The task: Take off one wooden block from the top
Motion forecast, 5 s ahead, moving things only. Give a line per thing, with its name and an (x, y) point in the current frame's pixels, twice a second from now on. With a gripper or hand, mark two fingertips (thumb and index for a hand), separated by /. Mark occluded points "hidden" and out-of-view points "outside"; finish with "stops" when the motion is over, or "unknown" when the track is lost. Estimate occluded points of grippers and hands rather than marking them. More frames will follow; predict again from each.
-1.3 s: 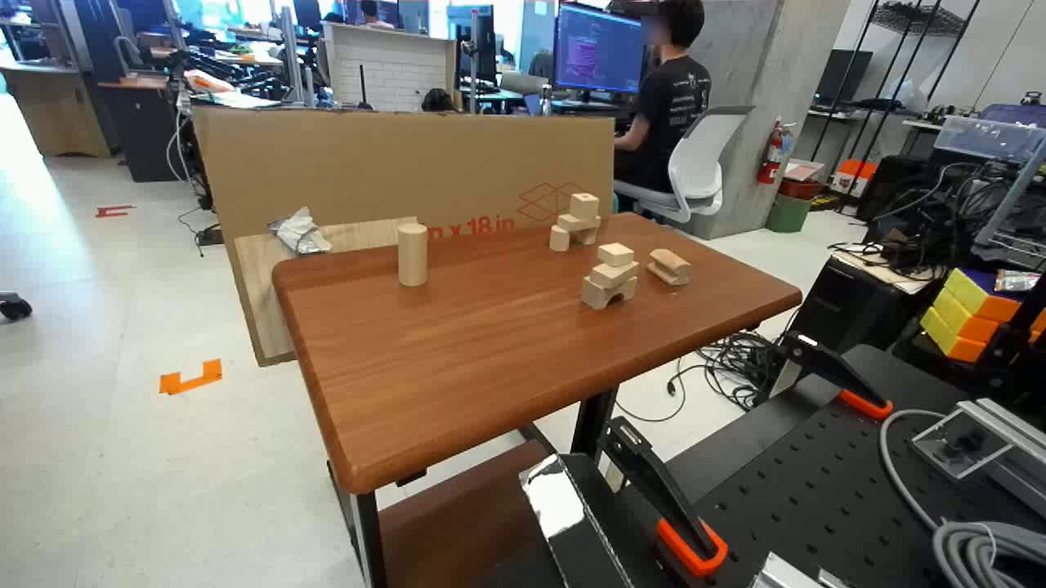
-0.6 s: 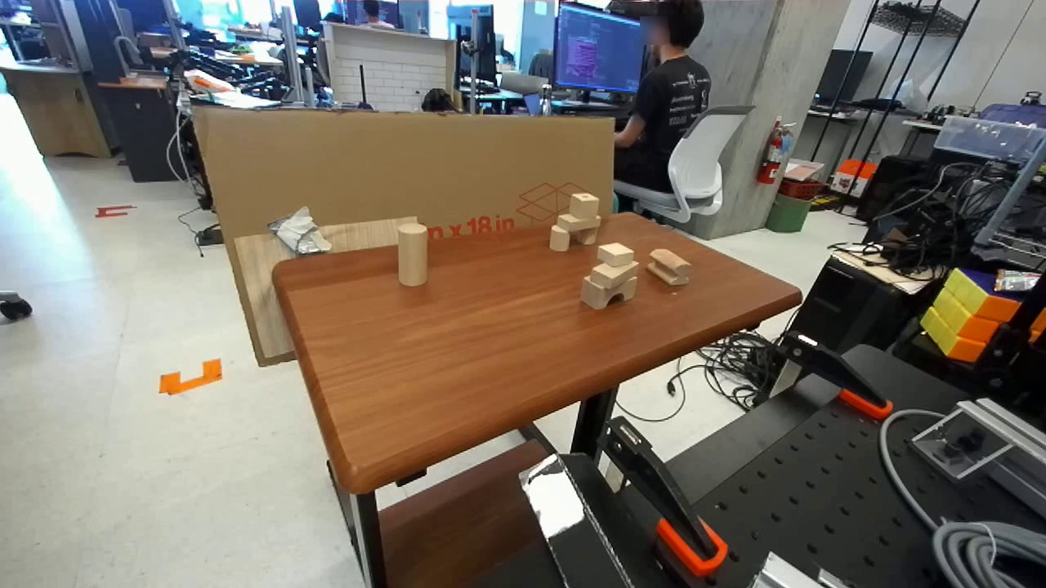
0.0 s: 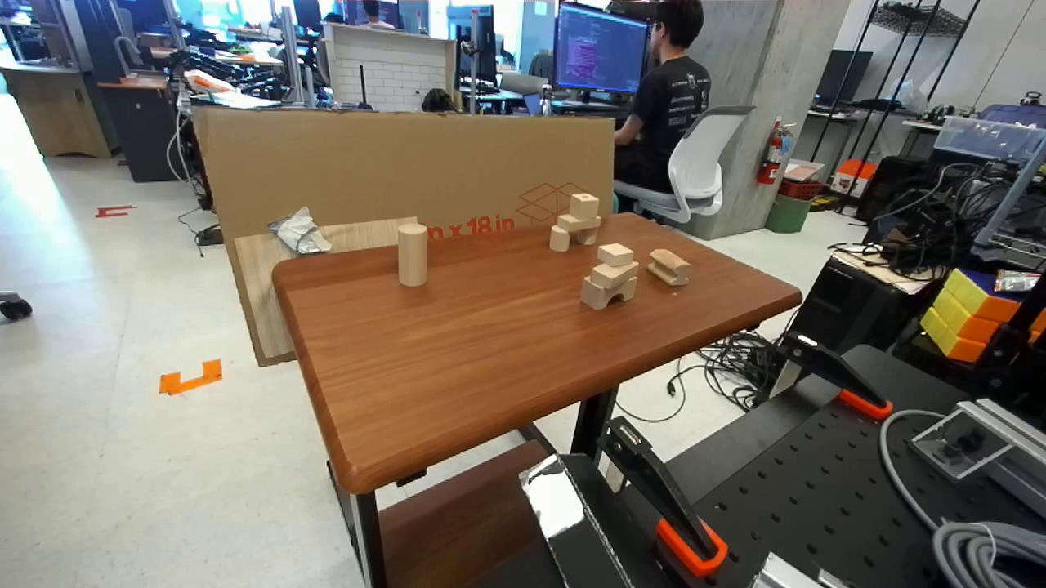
small wooden block: (615, 255) (615, 255) (615, 255) (615, 255) (615, 255) (615, 255) (615, 255) (616, 255) (617, 251) (617, 231) (619, 212)
human hand: outside (1022, 198)/(995, 224) (994, 215)/(961, 258) (981, 241)/(949, 283) (970, 269)/(942, 306) (958, 297)/(934, 328) (950, 307)/(928, 341) (957, 299)/(938, 331) (992, 273)/(970, 306) (955, 275)/(936, 305) (905, 289)/(890, 317)
gripper: outside (859, 39)/(788, 43) (741, 101)/(675, 106) (681, 149)/(623, 158) (662, 196)/(611, 209) (646, 218)/(596, 234) (645, 237)/(599, 256) (633, 252)/(602, 266) (624, 252)/(608, 260) (624, 231)/(609, 238) (626, 213)/(610, 219)

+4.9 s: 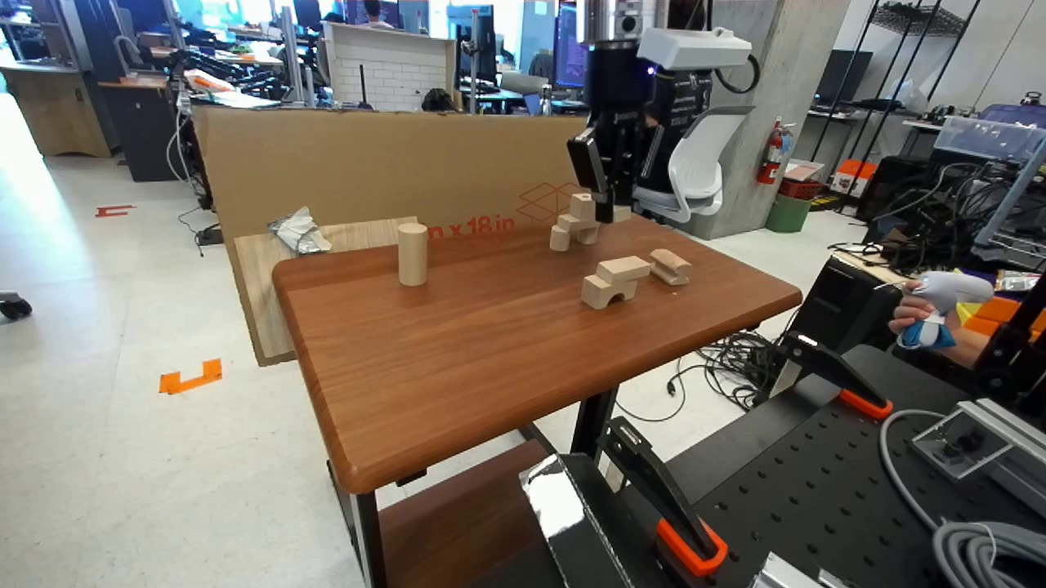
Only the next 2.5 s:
small wooden block: (616, 212) (628, 212) (631, 227) (655, 230) (662, 242) (662, 245)
human hand: (909, 284)/(892, 312) (900, 302)/(886, 330) (940, 304)/(917, 333) (944, 330)/(920, 355) (963, 319)/(941, 345) outside
gripper: (622, 216)/(606, 222) (635, 216)/(620, 223) (638, 229)/(626, 236) (661, 232)/(653, 239) (666, 244)/(659, 254) (668, 218)/(650, 238)

